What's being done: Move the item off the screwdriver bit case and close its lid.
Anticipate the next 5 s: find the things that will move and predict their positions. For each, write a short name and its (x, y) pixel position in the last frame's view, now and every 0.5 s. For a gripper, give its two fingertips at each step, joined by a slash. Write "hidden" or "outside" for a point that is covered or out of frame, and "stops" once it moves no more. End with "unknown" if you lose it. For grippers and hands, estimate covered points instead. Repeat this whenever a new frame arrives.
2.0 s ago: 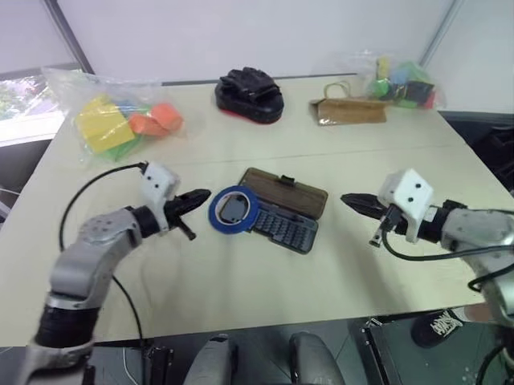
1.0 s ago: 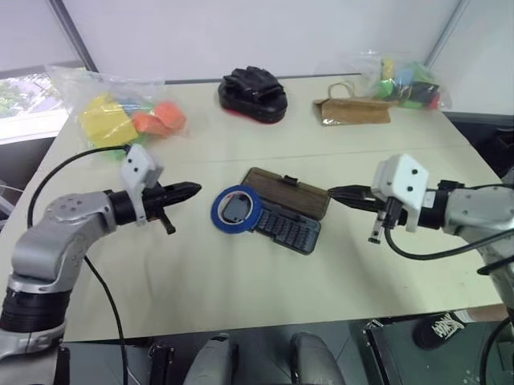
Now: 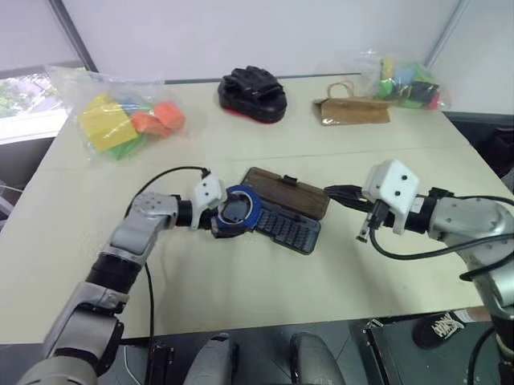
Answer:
blue tape roll: (235, 209) (237, 209) (209, 182) (141, 175) (92, 222) (85, 227) (80, 229) (80, 229) (80, 229) (80, 229) (75, 232)
left gripper: (239, 197)/(247, 230) (245, 213)/(251, 230) (221, 189)/(227, 199) (162, 179)/(169, 184) (109, 214)/(123, 218) (121, 207)/(144, 215) (187, 186)/(214, 199) (214, 184)/(236, 205) (226, 192)/(226, 194) stops
right gripper: (324, 191)/(324, 188) (324, 191)/(325, 188) (322, 193)/(322, 190) (313, 195)/(314, 192) (306, 195)/(307, 192) (308, 194)/(308, 191) (313, 190)/(314, 188) (318, 193)/(319, 191) (323, 194)/(335, 180) (308, 197)/(324, 176) (317, 205)/(326, 192)

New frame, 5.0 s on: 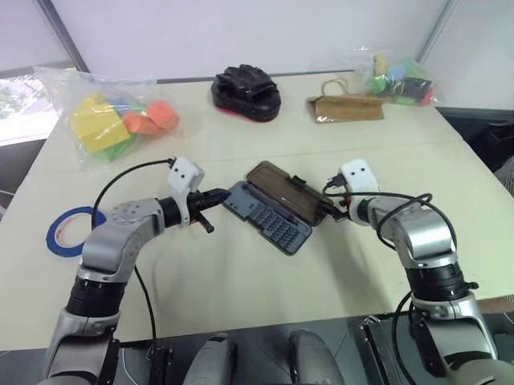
screwdriver bit case with tinted lid: (277, 207) (278, 201) (273, 207) (275, 219) (278, 231) stops
left gripper: (230, 191)/(230, 193) (229, 183)/(229, 186) (228, 179)/(229, 182) (228, 181)/(228, 183) (227, 182)/(228, 185) (236, 192)/(236, 194) (243, 203)/(243, 205) (247, 241)/(246, 244) (253, 261)/(252, 263) stops
right gripper: (317, 205)/(326, 192) (320, 207)/(324, 199) (316, 208)/(318, 201) (315, 207)/(315, 201) (314, 207)/(312, 201) (311, 208)/(308, 195) (307, 212)/(301, 180) (304, 209)/(306, 168) (303, 198)/(314, 162) (299, 203)/(312, 174) (300, 201)/(310, 183)

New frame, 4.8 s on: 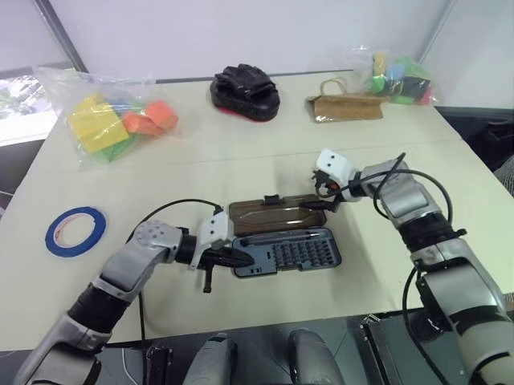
screwdriver bit case with tinted lid: (282, 235) (279, 232) (274, 231) (269, 231) (264, 231) (264, 226) (265, 224) (268, 229) (273, 240) stops
left gripper: (254, 259)/(253, 262) (253, 258)/(252, 261) (255, 256)/(254, 259) (243, 214)/(242, 217) (226, 161)/(226, 164) (217, 181)/(217, 184) (228, 196)/(228, 199) (238, 199)/(238, 202) (239, 227)/(238, 230) (251, 233)/(250, 236) (251, 238)/(250, 241)
right gripper: (299, 205)/(312, 178) (301, 195)/(306, 190) (303, 198)/(307, 194) (300, 198)/(301, 194) (296, 197)/(295, 192) (294, 186)/(293, 182) (297, 196)/(297, 176) (325, 195)/(329, 166) (340, 190)/(347, 162) (309, 249)/(314, 224) (279, 277)/(289, 254)

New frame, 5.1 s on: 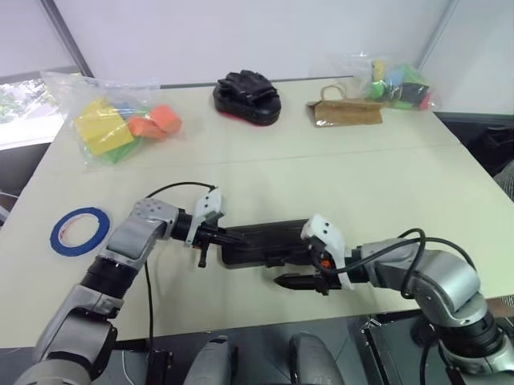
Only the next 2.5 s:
screwdriver bit case with tinted lid: (274, 244) (273, 243) (271, 242) (269, 244) (265, 243) (263, 242)
left gripper: (250, 240)/(249, 243) (249, 234)/(248, 237) (251, 219)/(250, 221) (267, 219)/(265, 222) stops
right gripper: (274, 280)/(284, 258) (277, 265)/(279, 261) (273, 265)/(275, 262) (268, 264)/(270, 261) (264, 263)/(266, 259) (262, 260)/(264, 257)

